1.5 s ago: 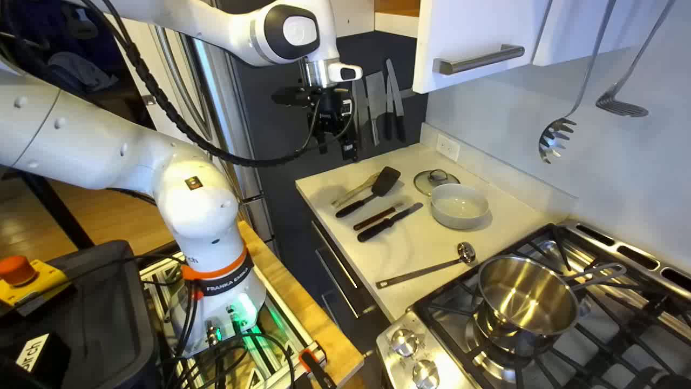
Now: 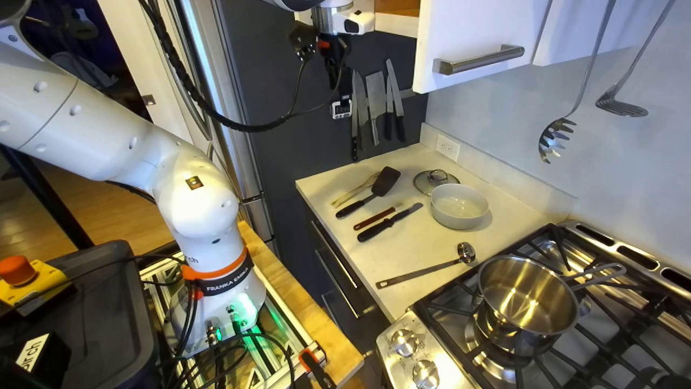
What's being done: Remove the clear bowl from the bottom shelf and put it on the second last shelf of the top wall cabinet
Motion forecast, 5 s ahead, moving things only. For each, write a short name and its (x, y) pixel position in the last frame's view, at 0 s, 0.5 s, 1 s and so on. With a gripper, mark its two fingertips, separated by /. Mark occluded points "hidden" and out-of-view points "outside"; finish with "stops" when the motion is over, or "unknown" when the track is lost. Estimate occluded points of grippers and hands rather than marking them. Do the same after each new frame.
black robot gripper: (340, 95)/(333, 88) (357, 66)/(351, 61) (375, 36)/(369, 34) outside outside outside outside outside outside outside outside

